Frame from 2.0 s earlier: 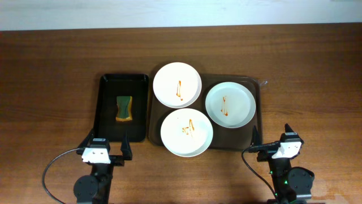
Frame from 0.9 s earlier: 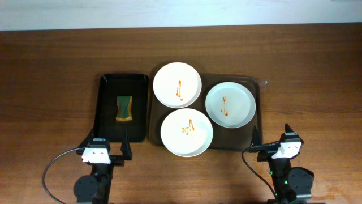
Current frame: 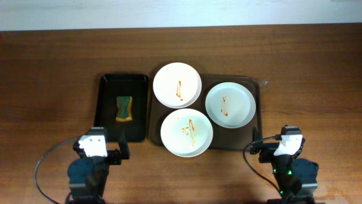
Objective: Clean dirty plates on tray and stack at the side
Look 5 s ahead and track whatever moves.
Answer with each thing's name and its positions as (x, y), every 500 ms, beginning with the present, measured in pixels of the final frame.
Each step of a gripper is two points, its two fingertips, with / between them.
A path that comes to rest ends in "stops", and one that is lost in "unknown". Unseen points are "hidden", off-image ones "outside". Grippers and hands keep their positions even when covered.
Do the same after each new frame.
green and yellow sponge: (124, 108) (124, 108) (124, 108) (126, 108) (127, 109) (126, 106) (123, 92) (119, 79) (117, 74) (120, 78) (134, 94)
robot's left gripper: (90, 129)/(121, 128) (90, 121)/(121, 119) (106, 97)/(120, 95) (121, 107)/(130, 106) (122, 104)/(130, 104) (126, 106)/(126, 106) (126, 111)/(126, 111) (118, 86)/(118, 86) (112, 72)/(112, 72) (112, 73)/(112, 73) (125, 89)/(125, 89)
robot's right gripper: (255, 128)/(284, 126) (240, 122)/(266, 121) (235, 126)/(256, 125) (234, 126)/(256, 125) (234, 126)/(256, 125) (234, 126)/(256, 125) (233, 127)/(255, 126) (215, 132)/(225, 131) (209, 133)/(215, 134) (214, 133)/(214, 133) (214, 133)/(214, 133)

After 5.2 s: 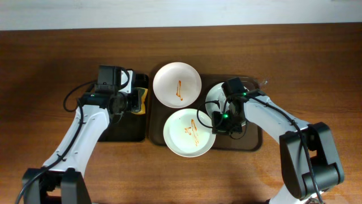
green and yellow sponge: (139, 101) (164, 115) (194, 132) (181, 126) (187, 126) (199, 137) (173, 121) (139, 107) (127, 107) stops
cream white plate: (189, 133) (189, 133) (189, 134) (189, 135) (190, 134) (190, 134) (192, 131) (208, 116) (203, 108) (198, 97) (254, 102)
robot's left gripper: (136, 97)/(136, 97) (172, 110)/(172, 110) (198, 129)/(198, 129) (171, 120)/(171, 120) (191, 121)/(191, 121) (200, 138)/(200, 138) (175, 124)/(175, 124) (136, 104)/(136, 104) (123, 103)/(123, 103) stops
robot's right gripper: (214, 133)/(214, 133) (214, 133)/(214, 133) (214, 133)/(214, 133) (214, 134)/(214, 134) (214, 134)/(214, 134) (214, 134)/(214, 134) (214, 133)/(214, 133) (233, 111)/(233, 111) (219, 99)/(219, 99) (223, 97)/(223, 97) (313, 106)/(313, 106)

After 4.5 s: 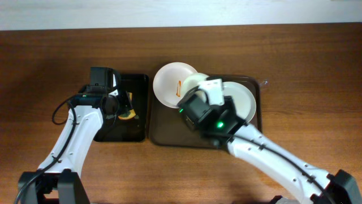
green and yellow sponge: (127, 107) (127, 107) (132, 106) (150, 106) (174, 106) (208, 123) (202, 118) (173, 110) (143, 103) (133, 103) (132, 103)
cream white plate: (200, 97) (258, 103) (301, 107) stops
pale blue plate: (230, 105) (230, 105) (230, 105) (227, 108) (211, 118) (208, 119) (208, 119) (225, 108) (244, 96) (241, 87) (280, 98)
robot's left gripper: (123, 103)/(123, 103) (123, 103)/(123, 103) (123, 103)/(123, 103) (146, 102)/(146, 102) (171, 102)/(171, 102) (212, 120)/(212, 120) (204, 117)/(204, 117) (178, 97)/(178, 97) (139, 99)/(139, 99) (128, 99)/(128, 99) (128, 100)/(128, 100)
robot's right gripper: (226, 97)/(226, 97) (318, 108)/(318, 108) (295, 101)/(304, 109) (249, 118)/(256, 121) (232, 124)/(232, 124) (231, 124)/(231, 124) (231, 124)/(231, 124) (231, 125)/(231, 125) (272, 100)/(273, 100) (261, 90)/(261, 90) (324, 111)/(324, 111)

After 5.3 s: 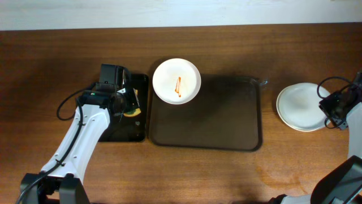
green and yellow sponge: (132, 103) (132, 103) (132, 103) (161, 109) (191, 114) (182, 110) (163, 103) (131, 103) (123, 106) (130, 109) (137, 111)
pinkish white plate: (176, 81) (176, 81) (177, 81) (182, 95) (187, 110) (189, 113) (189, 113) (199, 105) (203, 101) stops
robot's left gripper: (128, 100)/(128, 100) (128, 100)/(128, 100) (128, 100)/(128, 100) (140, 97)/(140, 97) (194, 109)/(194, 109) (186, 110)/(186, 110) (160, 99)/(160, 99) (114, 100)/(114, 100) (122, 106)/(122, 106) (128, 110)/(128, 110) (140, 110)/(140, 110)
robot's right gripper: (325, 107)/(333, 117) (231, 78)/(244, 79) (198, 88)/(206, 89) (209, 106)/(209, 106) (211, 113)/(212, 113) (212, 114)/(212, 114) (213, 114)/(213, 114) (246, 91)/(246, 91) (227, 89)/(236, 88) (228, 91)/(235, 90) (228, 92)/(235, 91)

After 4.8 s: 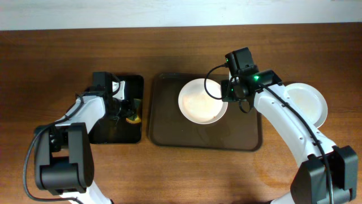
green and yellow sponge: (134, 111) (143, 112) stops
pinkish white plate: (203, 101) (204, 101) (204, 101) (212, 90) (201, 90) (208, 84) (241, 92) (275, 99) (301, 105) stops
small black tray: (117, 109) (125, 109) stops
robot's left gripper: (133, 109)/(133, 109) (134, 105)/(143, 104) (116, 103)/(142, 100) (116, 103)/(142, 101) (116, 103)/(142, 101) (116, 103)/(142, 101) (116, 103)/(142, 101) (116, 103)/(142, 100) (109, 106)/(137, 103) (94, 123)/(125, 120) (91, 125)/(124, 121)
robot's right gripper: (228, 92)/(235, 91) (227, 91)/(234, 91) (225, 105)/(231, 106) (238, 90)/(238, 90) (226, 86)/(227, 86) (234, 85)/(235, 85) (319, 106)/(319, 107) (311, 107)/(321, 116) (236, 97)/(263, 98) (257, 127)/(288, 126) (260, 127)/(293, 126)

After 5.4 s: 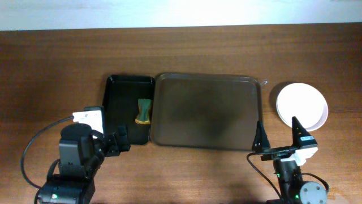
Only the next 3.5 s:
robot's left gripper: (91, 125)/(124, 122) (91, 125)/(124, 122) (90, 125)/(122, 121) (86, 125)/(117, 123) (94, 129)/(125, 129) stops
robot's right gripper: (261, 121)/(293, 117) (251, 127)/(279, 126) stops

